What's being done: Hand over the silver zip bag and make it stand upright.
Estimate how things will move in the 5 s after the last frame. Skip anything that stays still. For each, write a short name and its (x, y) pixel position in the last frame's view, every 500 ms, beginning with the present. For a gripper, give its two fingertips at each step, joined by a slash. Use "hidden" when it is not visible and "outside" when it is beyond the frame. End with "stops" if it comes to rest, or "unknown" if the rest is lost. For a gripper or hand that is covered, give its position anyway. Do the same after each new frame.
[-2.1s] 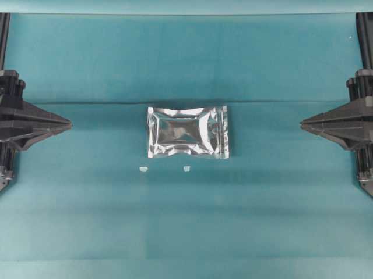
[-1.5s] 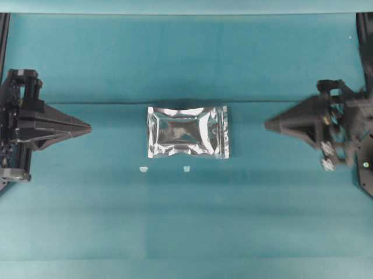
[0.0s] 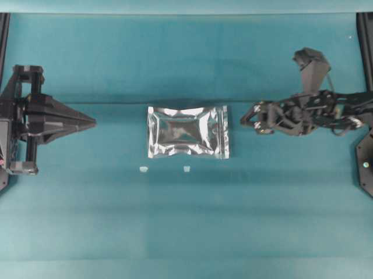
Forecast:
silver zip bag: (188, 132) (188, 132) (188, 132) (188, 132) (188, 132) (185, 132) (182, 132) (183, 130) (191, 127) (200, 145) (197, 151)
robot's left gripper: (97, 122)/(97, 122) (97, 122)/(97, 122) (97, 120)/(97, 120) (97, 120)/(97, 120) (96, 119)/(96, 119) (96, 120)/(96, 120) (96, 119)/(96, 119) (93, 120)/(93, 120) (90, 119)/(90, 119) (90, 120)/(90, 120) (85, 121)/(85, 121)
robot's right gripper: (238, 119)/(262, 121) (214, 123)/(239, 126) (219, 124)/(240, 132) (207, 124)/(228, 132) (203, 123)/(224, 131) (210, 128)/(215, 129) (208, 124)/(210, 124) (196, 116)/(198, 115) (195, 113)/(196, 111) (197, 135)/(198, 132) (194, 142)/(194, 139)

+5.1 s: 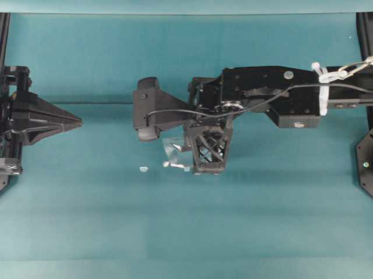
silver zip bag: (195, 152) (189, 156) (188, 155) (187, 154) stops
robot's left gripper: (83, 120)/(83, 120) (82, 121)/(82, 121) (90, 127)/(90, 127) (93, 117)/(91, 154) (116, 129)/(117, 162) (143, 137)/(145, 169) (172, 149)/(174, 181) (178, 143)/(182, 173) (175, 136)/(180, 166) (190, 138)/(195, 169) (191, 141)/(196, 168)
robot's right gripper: (192, 141)/(191, 138) (184, 146)/(184, 143) (183, 146)/(183, 143) (182, 146)/(182, 143) (182, 146)/(181, 143) (182, 144)/(181, 141) (181, 144)/(181, 141) (183, 145)/(183, 142) (180, 149)/(180, 147) stops

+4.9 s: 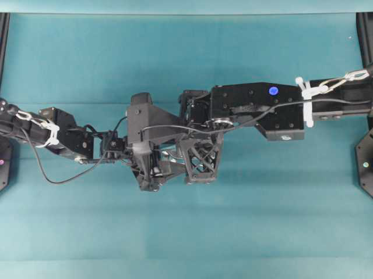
robot's left gripper: (192, 139)/(196, 169) (191, 149)/(193, 162) (191, 149)/(193, 162) (190, 149)/(192, 161) (188, 150)/(190, 161) (188, 150)/(189, 161) (187, 151)/(188, 161) stops
robot's right gripper: (183, 150)/(182, 147) (185, 150)/(185, 147) (187, 150)/(187, 148) (188, 164)/(187, 136) (186, 167)/(184, 127) (216, 152)/(220, 109) (257, 150)/(260, 106) (293, 154)/(294, 110) stops

